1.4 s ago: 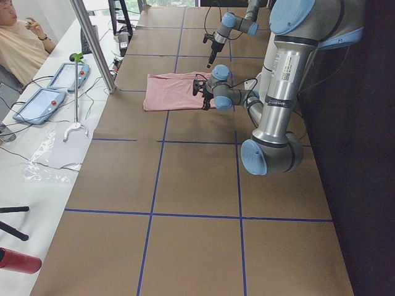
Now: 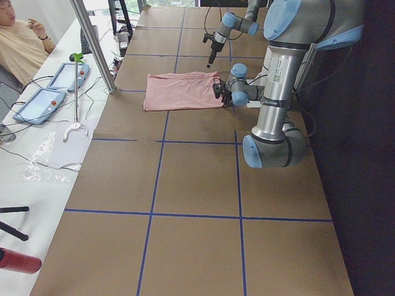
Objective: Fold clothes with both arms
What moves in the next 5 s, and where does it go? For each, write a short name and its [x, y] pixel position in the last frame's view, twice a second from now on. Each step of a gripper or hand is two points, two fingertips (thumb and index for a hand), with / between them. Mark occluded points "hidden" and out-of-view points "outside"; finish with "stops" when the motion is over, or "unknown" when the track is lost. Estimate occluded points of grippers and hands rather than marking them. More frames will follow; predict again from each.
human hand on the right: [28, 24]/[28, 19] [28, 24]/[28, 22] [28, 24]/[27, 25] stops
robot's left gripper: [224, 107]/[223, 102] [225, 105]/[225, 104] [225, 105]/[225, 104] [225, 104]/[225, 104] [225, 103]/[225, 103] [225, 102]/[225, 102] [225, 102]/[225, 102] [225, 102]/[225, 102] [225, 101]/[225, 101] [225, 101]/[225, 101] [226, 96]/[226, 96]
robot's right gripper: [208, 68]/[209, 63] [208, 69]/[210, 63] [210, 72]/[212, 66] [213, 77]/[214, 70] [212, 80]/[214, 74] [212, 80]/[214, 75] [212, 80]/[214, 75] [213, 81]/[214, 76] [214, 81]/[215, 77] [215, 80]/[215, 79] [216, 76]/[216, 75]

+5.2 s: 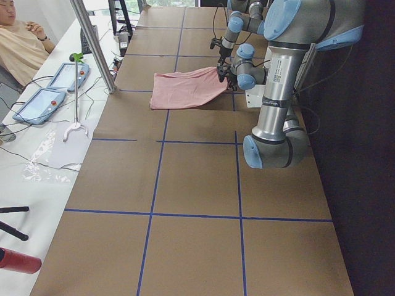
pink cloth garment: [188, 89] [192, 89] [197, 90] [200, 90] [198, 90] [196, 90] stops
human hand on the right: [28, 25]/[26, 27] [27, 26]/[25, 28] [27, 27]/[25, 29] [27, 28]/[25, 30] [27, 27]/[25, 29] [27, 27]/[25, 27] [27, 26]/[25, 27] [29, 26]/[27, 28] [30, 26]/[29, 29] [32, 26]/[32, 29] [33, 26]/[34, 30]
robot's left gripper: [228, 89]/[228, 89] [238, 74]/[238, 74] [228, 78]/[228, 78] [206, 85]/[206, 85] [189, 95]/[189, 95] [186, 98]/[186, 98] [182, 98]/[184, 89] [179, 98]/[185, 87] [158, 112]/[170, 103] [156, 149]/[168, 136] [167, 185]/[177, 166]
robot's right gripper: [218, 71]/[219, 71] [230, 58]/[230, 57] [225, 62]/[225, 62] [209, 69]/[210, 68] [195, 74]/[195, 74] [188, 77]/[188, 76] [188, 79]/[190, 73] [187, 62]/[190, 54] [188, 34]/[187, 26] [194, 10]/[192, 2] [202, 3]/outside

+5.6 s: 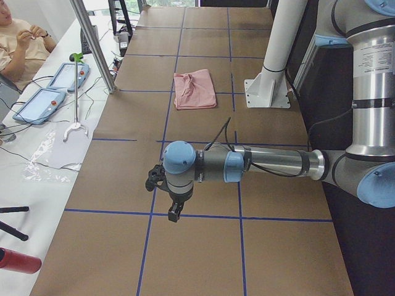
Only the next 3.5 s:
robot's left gripper: [177, 217]/[186, 196] [178, 220]/[188, 199] [179, 224]/[189, 201] [184, 226]/[193, 204] [187, 228]/[196, 205] stops

